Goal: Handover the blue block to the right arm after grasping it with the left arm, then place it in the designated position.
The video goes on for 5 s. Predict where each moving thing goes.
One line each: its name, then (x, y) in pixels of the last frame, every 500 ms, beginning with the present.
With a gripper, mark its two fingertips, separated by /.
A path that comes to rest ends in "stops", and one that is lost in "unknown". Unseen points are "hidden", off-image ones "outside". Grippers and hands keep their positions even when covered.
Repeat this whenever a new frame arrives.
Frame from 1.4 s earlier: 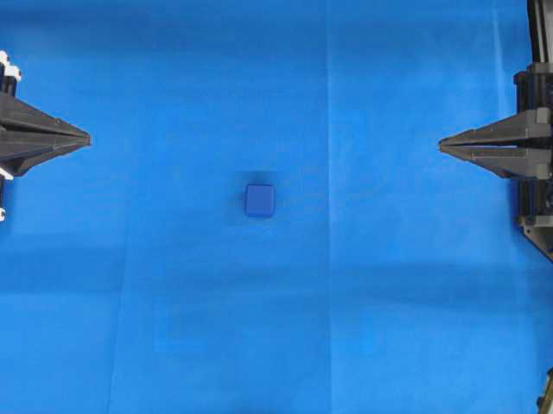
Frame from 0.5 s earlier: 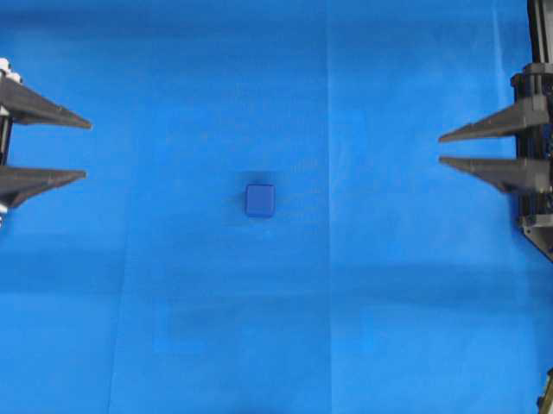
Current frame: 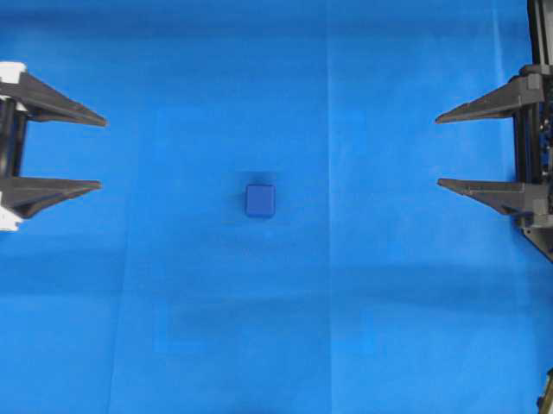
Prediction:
left gripper: (106, 122)/(102, 185) (182, 125)/(180, 184) (257, 127)/(258, 184) (287, 136)/(292, 192) (261, 148)/(268, 205) (254, 151)/(258, 207) (255, 151)/(260, 207) (258, 157)/(264, 211) (258, 168)/(265, 218) (258, 175)/(263, 223) (256, 190)/(257, 223)
right gripper: (435, 121)/(437, 182) (433, 121)/(436, 182) (431, 121)/(434, 182) (430, 120)/(433, 182) (430, 120)/(433, 181) (430, 119)/(433, 181) (430, 120)/(433, 181) (428, 121)/(431, 181) (425, 123)/(427, 182) (421, 123)/(423, 182) (419, 123)/(421, 182)

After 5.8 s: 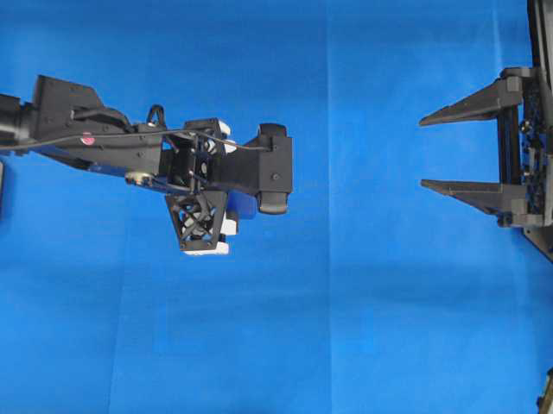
blue block: (240, 201) (238, 193) (242, 191) (242, 190) (242, 190) (242, 190) (245, 188) (253, 184) (257, 177) (242, 162) (237, 160)
left gripper: (239, 183)/(237, 219) (238, 174)/(238, 212) (242, 171)/(243, 210) (242, 170)/(243, 209) (242, 170)/(243, 209) (242, 170)/(243, 209) (245, 168)/(247, 208) (254, 163)/(257, 207) (257, 154)/(263, 203) (242, 135)/(253, 192) (236, 133)/(248, 191)

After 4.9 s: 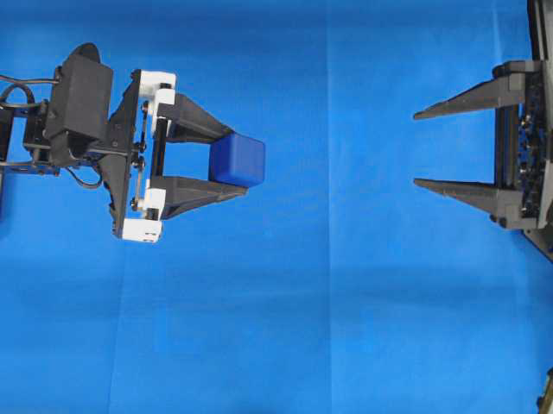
blue block: (237, 160) (237, 160) (237, 160) (237, 160) (237, 160) (237, 160) (235, 162) (230, 169) (229, 171) (229, 173) (264, 167)
left gripper: (236, 133)/(248, 191) (236, 133)/(248, 191) (236, 133)/(248, 191) (236, 133)/(248, 191) (236, 133)/(248, 191) (236, 133)/(248, 191) (233, 134)/(246, 192) (228, 139)/(241, 198) (227, 142)/(240, 200) (226, 142)/(238, 206) (220, 146)/(221, 212)
right gripper: (413, 116)/(414, 181) (416, 136)/(410, 179) (418, 141)/(410, 177) (414, 143)/(407, 178) (401, 146)/(396, 181) (331, 150)/(334, 186) (235, 153)/(252, 191) (206, 158)/(239, 198) (203, 160)/(238, 199) (202, 160)/(236, 199) (238, 155)/(268, 195)

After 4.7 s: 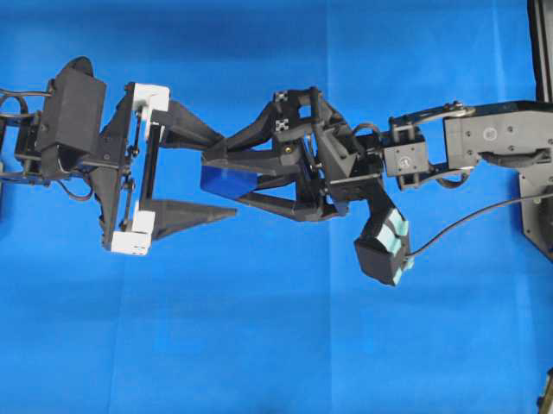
blue block: (229, 173) (292, 163) (378, 166) (381, 167) (383, 171) (386, 184) (388, 184) stops
left gripper: (226, 140)/(237, 212) (215, 150)/(208, 212) (188, 148)/(182, 210) stops
right gripper: (202, 159)/(235, 198) (266, 152)/(294, 192) (357, 157)/(377, 198) (360, 158)/(379, 199) (362, 159)/(378, 202) (361, 162)/(372, 212) stops

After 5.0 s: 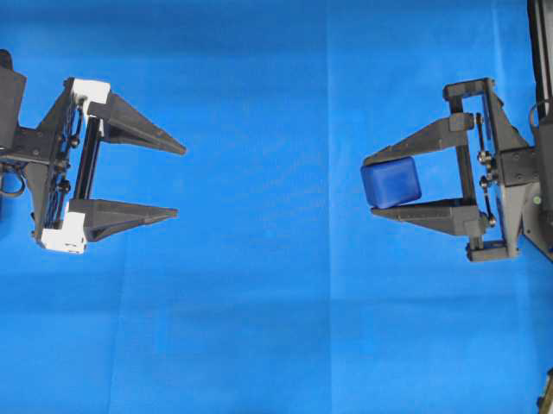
blue block: (391, 182) (392, 181) (394, 180) (394, 180) (392, 181) (376, 184) (328, 192) (284, 197) (263, 199) (259, 198) (264, 197)
right gripper: (363, 163)/(371, 210) (366, 163)/(372, 208) (368, 162)/(373, 206) (369, 163)/(373, 205) (367, 165)/(372, 205) (353, 168)/(356, 208) (308, 177)/(311, 215) (267, 182)/(269, 218) (247, 184)/(249, 218) (239, 182)/(241, 222) (241, 180)/(243, 225)

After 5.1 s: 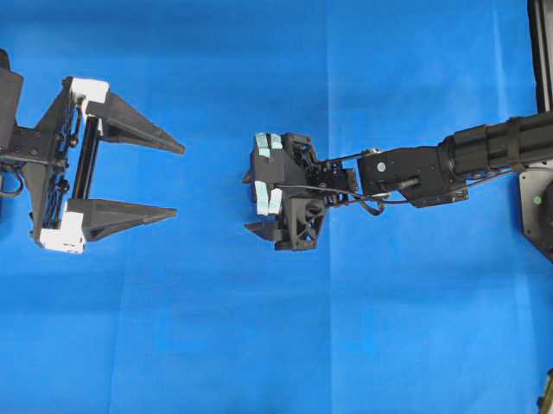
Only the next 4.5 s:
right gripper: (242, 180)/(245, 225) (251, 166)/(254, 216) (299, 140)/(300, 198) (340, 124)/(341, 185) (355, 124)/(357, 186) stops

